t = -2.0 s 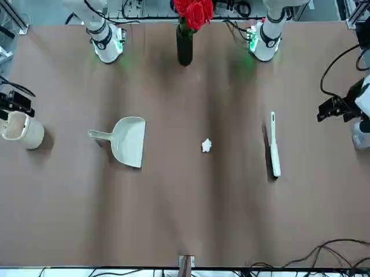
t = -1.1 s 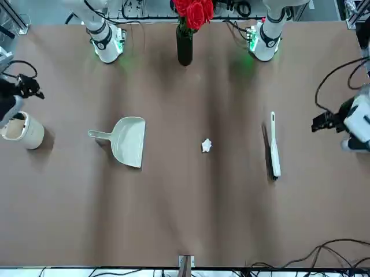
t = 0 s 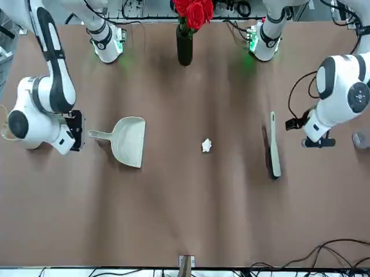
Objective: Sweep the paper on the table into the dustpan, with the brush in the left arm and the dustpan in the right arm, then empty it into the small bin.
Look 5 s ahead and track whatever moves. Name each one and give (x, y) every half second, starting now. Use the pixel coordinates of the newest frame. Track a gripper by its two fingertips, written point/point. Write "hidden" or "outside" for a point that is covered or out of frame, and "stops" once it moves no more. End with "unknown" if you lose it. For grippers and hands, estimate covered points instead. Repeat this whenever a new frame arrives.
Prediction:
pale green dustpan: (125, 141) (125, 141) (125, 141) (125, 141) (124, 140) (127, 141) (137, 140) (149, 139) (158, 140) (165, 140) (172, 141)
hand brush with black bristles: (275, 148) (275, 148) (275, 148) (275, 148) (275, 148) (275, 148) (276, 148) (273, 149) (257, 149) (234, 142) (218, 143)
left gripper: (83, 144)/(84, 119) (96, 142)/(97, 123) (99, 144)/(100, 128) (102, 141)/(102, 133) (103, 140)/(103, 135) (106, 140)/(107, 136) (118, 139)/(119, 135) (131, 136)/(132, 132) (142, 135)/(143, 131) (150, 135)/(151, 131) (157, 136)/(158, 132)
right gripper: (305, 145)/(328, 145) (294, 141)/(314, 141) (286, 140)/(304, 140) (278, 140)/(295, 140) (273, 140)/(288, 140) (271, 139)/(280, 139) (272, 139)/(278, 139) (270, 139)/(276, 139) (256, 138)/(261, 138) (231, 133)/(236, 133) (216, 136)/(221, 136)

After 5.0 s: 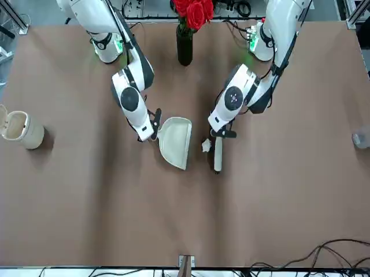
pale green dustpan: (172, 141) (173, 142) (173, 142) (173, 142) (171, 143) (161, 149) (149, 157) (137, 166) (120, 179) (98, 188) (75, 189)
hand brush with black bristles: (218, 143) (212, 139) (200, 132) (190, 133) (191, 133) (219, 141) (254, 150) (282, 155) (281, 149) (280, 151) (279, 154)
crumpled white paper: (206, 145) (205, 145) (193, 142) (184, 141) (180, 143) (170, 150) (159, 158) (147, 168) (131, 185) (111, 200) (88, 207)
left gripper: (157, 136)/(158, 132) (158, 136)/(159, 132) (158, 136)/(160, 132) (158, 136)/(160, 132) (156, 137)/(157, 133) (143, 138)/(145, 134) (129, 140)/(131, 136) (116, 143)/(119, 139) (106, 148)/(110, 146) (94, 149)/(99, 149) (82, 151)/(87, 152)
right gripper: (216, 136)/(221, 136) (210, 133)/(216, 133) (198, 128)/(203, 128) (188, 127)/(193, 127) (188, 128)/(194, 128) (216, 134)/(222, 134) (251, 142)/(257, 142) (279, 147)/(284, 146) (278, 142)/(284, 141) (277, 145)/(282, 144) (276, 148)/(282, 148)

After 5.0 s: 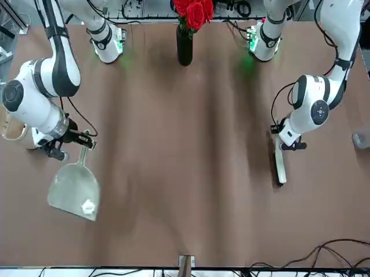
pale green dustpan: (75, 189) (64, 192) (54, 193) (51, 185) (49, 177) (42, 164) (35, 149) (32, 144) (27, 140) (20, 134) (18, 125)
crumpled white paper: (88, 207) (71, 214) (56, 217) (49, 207) (43, 197) (32, 182) (23, 166) (19, 162) (14, 156) (9, 147) (7, 137)
left gripper: (82, 151)/(87, 152) (76, 155)/(81, 157) (71, 158)/(76, 161) (69, 155)/(73, 158) (67, 152)/(70, 155) (60, 142)/(63, 145) (53, 132)/(57, 135) (51, 129)/(55, 132) (45, 126)/(49, 129) (38, 122)/(42, 125) (35, 115)/(38, 118)
right gripper: (276, 148)/(282, 148) (275, 149)/(286, 148) (278, 149)/(295, 149) (298, 150)/(318, 149) (318, 150)/(341, 149) (343, 145)/(364, 146) (348, 124)/(369, 127) (351, 115)/(369, 118) outside outside outside

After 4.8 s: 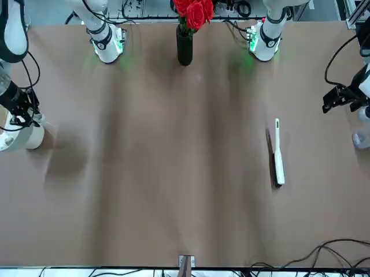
pale green dustpan: (17, 128) (18, 121) (22, 117) (28, 116) (27, 114) (26, 111) (25, 109) (26, 109) (26, 111) (30, 118) (54, 126)
crumpled white paper: (6, 140) (10, 131) (14, 123) (21, 120) hidden hidden hidden hidden hidden hidden hidden
left gripper: (35, 118)/(38, 121) (35, 111)/(39, 114) (35, 106)/(39, 109) (37, 99)/(40, 102) (33, 95)/(37, 98) (29, 91)/(33, 94) (25, 87)/(29, 89) (27, 85)/(31, 88) (27, 85)/(31, 88) (30, 89)/(34, 91) (43, 100)/(47, 100)

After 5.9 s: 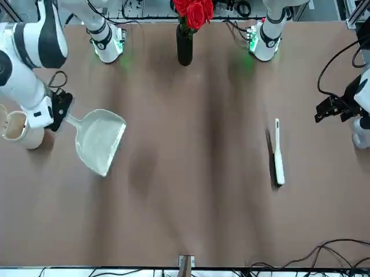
pale green dustpan: (97, 139) (97, 142) (97, 144) (98, 146) stops
left gripper: (67, 120)/(70, 116) (68, 134)/(69, 130) (69, 148)/(69, 143) (72, 150)/(72, 145) (72, 154)/(72, 143) (66, 158)/(67, 136) (49, 152)/(55, 126) (24, 150)/(35, 128) outside outside outside

